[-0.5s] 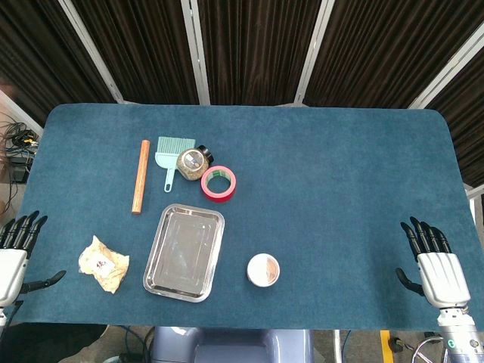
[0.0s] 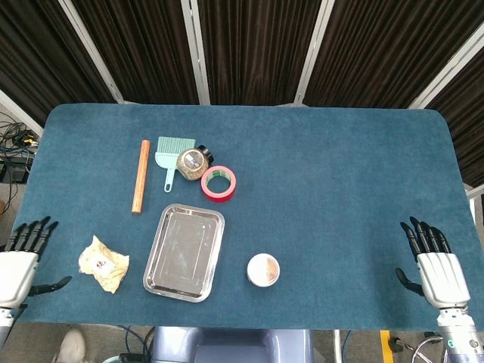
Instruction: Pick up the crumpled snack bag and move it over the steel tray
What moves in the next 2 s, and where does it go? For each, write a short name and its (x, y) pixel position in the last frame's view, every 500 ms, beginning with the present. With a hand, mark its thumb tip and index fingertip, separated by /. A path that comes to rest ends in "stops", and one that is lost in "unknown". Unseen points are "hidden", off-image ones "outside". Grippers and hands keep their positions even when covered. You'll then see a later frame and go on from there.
crumpled snack bag: (104, 265) (104, 265) (105, 268) (139, 248) (178, 263)
left robot hand: (71, 278)/(57, 222) (100, 290)/(103, 240) (111, 281)/(110, 248) (138, 263)/(139, 226) (124, 260)/(120, 207)

